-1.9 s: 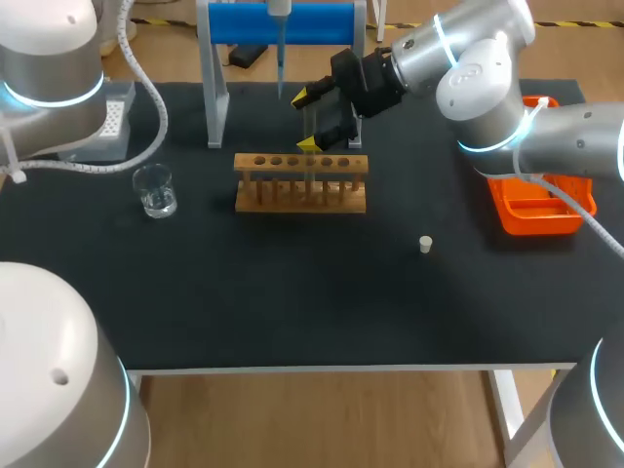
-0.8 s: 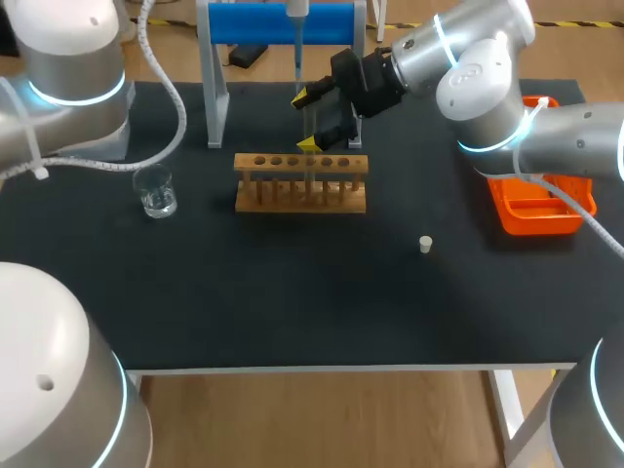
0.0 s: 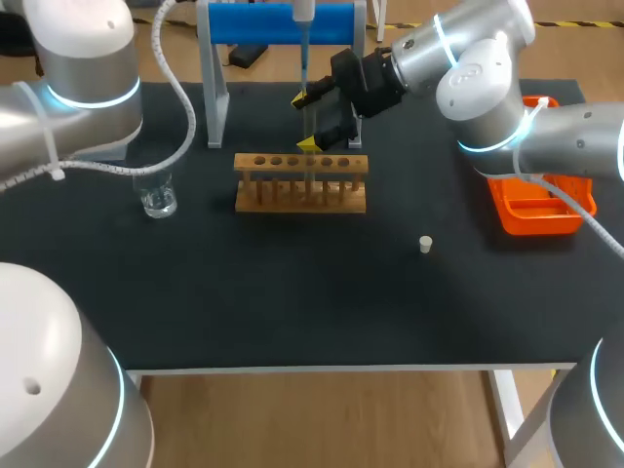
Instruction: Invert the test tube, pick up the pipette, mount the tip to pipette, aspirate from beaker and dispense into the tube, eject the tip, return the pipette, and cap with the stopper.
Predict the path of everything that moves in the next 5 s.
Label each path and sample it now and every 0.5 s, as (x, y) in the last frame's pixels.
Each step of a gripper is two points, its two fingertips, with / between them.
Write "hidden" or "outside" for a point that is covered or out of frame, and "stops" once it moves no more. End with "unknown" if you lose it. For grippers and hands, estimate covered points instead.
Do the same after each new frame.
white pipette with blue tip: (303, 6) (306, 13) (303, 17) (300, 15) (301, 16) (302, 18) (303, 19) (305, 21) (308, 26) (309, 29) (310, 32)
robot's left gripper: outside outside outside outside outside outside outside outside outside outside/(321, 2) outside/(320, 5)

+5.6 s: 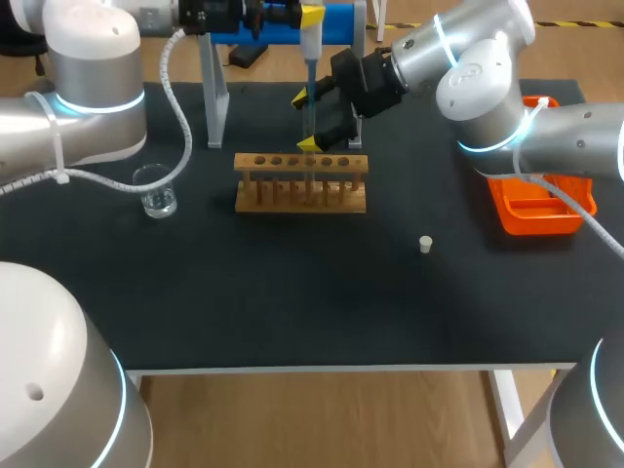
robot's left gripper: (322, 0)/(324, 9) (321, 3)/(324, 12) (321, 7)/(324, 16) (322, 8)/(324, 17) (323, 12)/(326, 21) stops
robot's right gripper: (296, 147)/(291, 110) (296, 147)/(291, 110) (296, 147)/(291, 110) (296, 147)/(291, 110) (296, 147)/(291, 110) (296, 147)/(291, 110) (296, 147)/(291, 110) (296, 147)/(291, 110) (296, 147)/(291, 110) (297, 146)/(291, 109) (310, 145)/(303, 108)

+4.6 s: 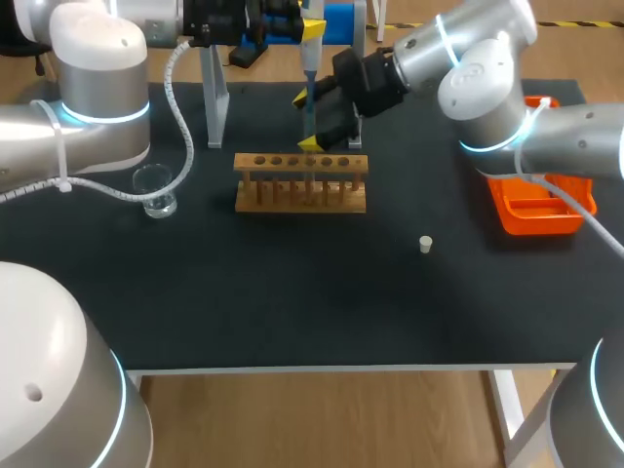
robot's right gripper: (298, 146)/(292, 109) (314, 143)/(308, 106) (349, 128)/(345, 89) (374, 79)/(377, 33) (380, 25)/outside (382, 13)/outside outside outside outside outside outside

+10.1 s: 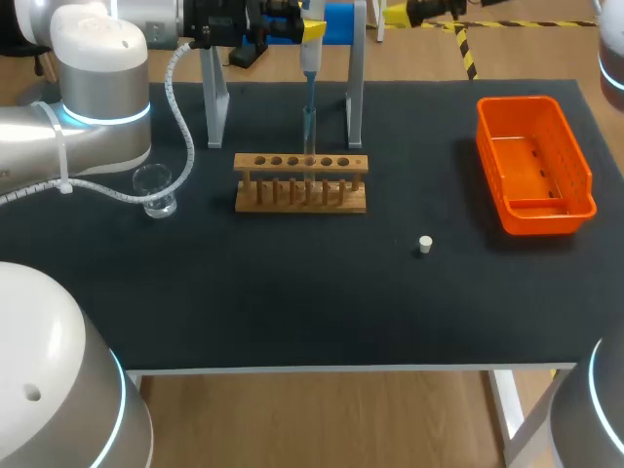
robot's right gripper: (379, 15)/outside (382, 24)/outside (392, 82)/(396, 44) (384, 130)/(385, 90) (353, 141)/(352, 105) (328, 150)/(325, 115) (313, 151)/(315, 114) stops

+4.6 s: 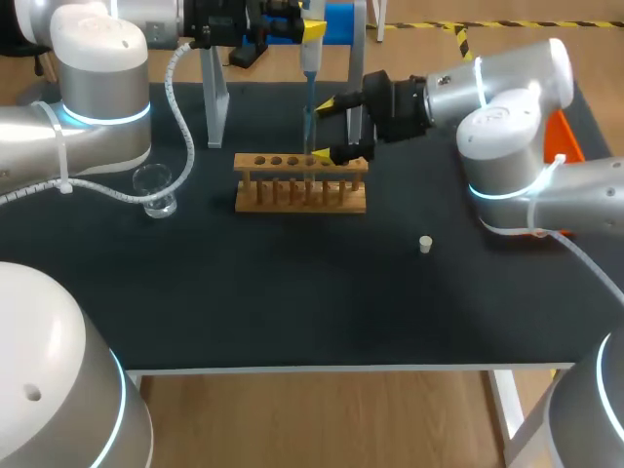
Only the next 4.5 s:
white pipette with blue tip: (312, 46) (315, 39) (317, 33) (320, 28) (323, 23) (325, 19) (314, 19) (293, 47) (289, 100) (301, 122)
robot's left gripper: (323, 15)/(326, 24) (326, 6)/(329, 17) outside/(333, 9) outside/(338, 3) outside outside outside (303, 4)/(308, 16) (298, 72)/(302, 84) (319, 94)/(323, 105)

